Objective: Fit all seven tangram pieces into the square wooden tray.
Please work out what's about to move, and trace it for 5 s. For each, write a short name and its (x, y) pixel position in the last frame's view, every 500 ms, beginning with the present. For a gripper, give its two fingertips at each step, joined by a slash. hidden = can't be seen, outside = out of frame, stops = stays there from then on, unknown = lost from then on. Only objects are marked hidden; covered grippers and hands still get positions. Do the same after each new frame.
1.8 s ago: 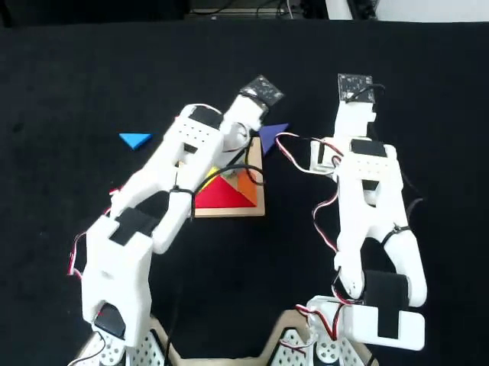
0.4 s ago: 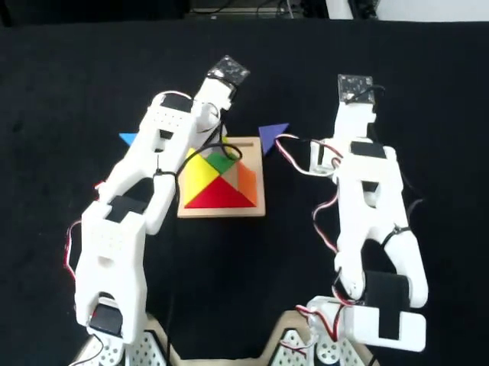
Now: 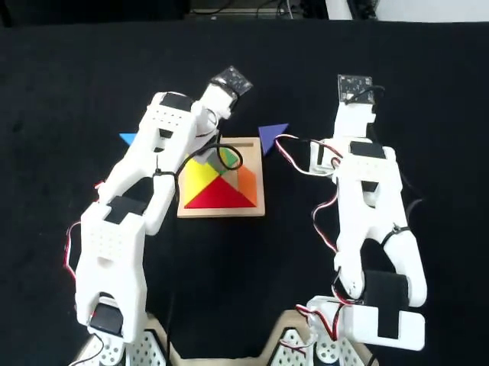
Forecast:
left gripper: (208, 157)/(219, 155) (150, 120)/(175, 116) (110, 111)/(128, 104) (107, 131)/(125, 127) (109, 143)/(125, 142) (122, 139)/(158, 133) (126, 143)/(161, 139) (126, 144)/(157, 142) (127, 144)/(150, 143) (136, 141)/(151, 142) (178, 130)/(190, 136)

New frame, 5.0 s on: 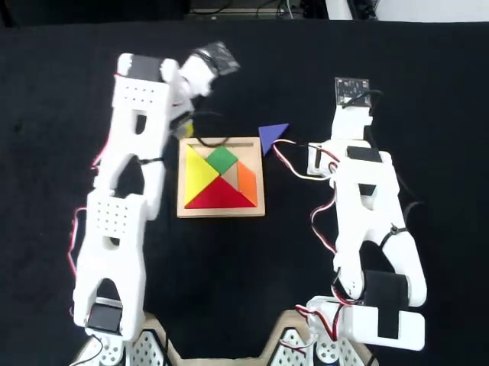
purple triangle piece: (270, 136) (270, 136) (270, 136) (270, 136) (270, 136) (270, 136) (271, 136) (272, 138) (275, 142) (282, 149) (289, 155)
left gripper: (178, 130)/(190, 136) (192, 139)/(202, 148) (200, 145)/(210, 159) (200, 145)/(212, 167) (178, 125)/(202, 137) (130, 114)/(169, 107) (101, 137)/(139, 128) (111, 151)/(143, 140) (117, 158)/(144, 146) (120, 155)/(139, 145) (123, 151)/(135, 143)
right gripper: (341, 143)/(350, 143) (342, 143)/(351, 143) (342, 143)/(351, 143) (342, 143)/(351, 143) (343, 139)/(352, 139) (332, 122)/(341, 122) (306, 111)/(315, 109) (287, 125)/(294, 122) (279, 135)/(285, 131) (288, 139)/(294, 135) (296, 144)/(303, 138)

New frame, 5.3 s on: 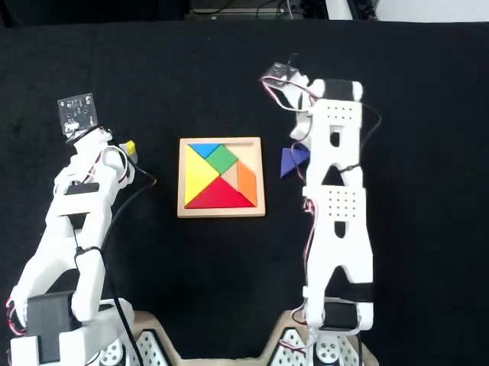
purple triangle piece: (293, 159) (293, 159) (292, 160) (288, 163) (287, 171) (287, 171) (287, 171) (285, 170) (284, 167) (270, 149) (243, 153)
right gripper: (302, 146)/(308, 140) (325, 152)/(331, 146) (327, 157)/(333, 150) (302, 162)/(308, 157) (299, 172)/(306, 163) (279, 165)/(296, 151) (281, 176)/(298, 160) (280, 175)/(293, 163) (280, 172)/(292, 160) (262, 153)/(274, 143) (236, 158)/(248, 147)

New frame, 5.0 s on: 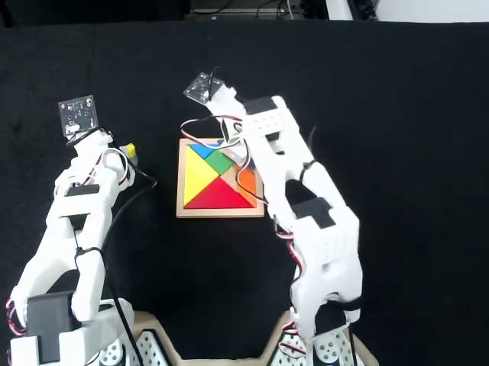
left gripper: (125, 152)/(134, 146) (125, 152)/(134, 146) (125, 152)/(134, 146) (125, 152)/(134, 145) (111, 134)/(125, 127) (38, 125)/(83, 118) (33, 186)/(83, 179) (77, 188)/(109, 183) (99, 217)/(126, 214) (107, 239)/(133, 237) (108, 243)/(134, 242)
right gripper: (236, 158)/(248, 147) (235, 159)/(249, 147) (235, 152)/(250, 141) (237, 148)/(250, 138) (284, 94)/(298, 88) (351, 69)/(365, 67) (363, 180)/(373, 177) (327, 173)/(335, 170) (302, 192)/(310, 190) (296, 222)/(304, 220) (303, 235)/(311, 233)

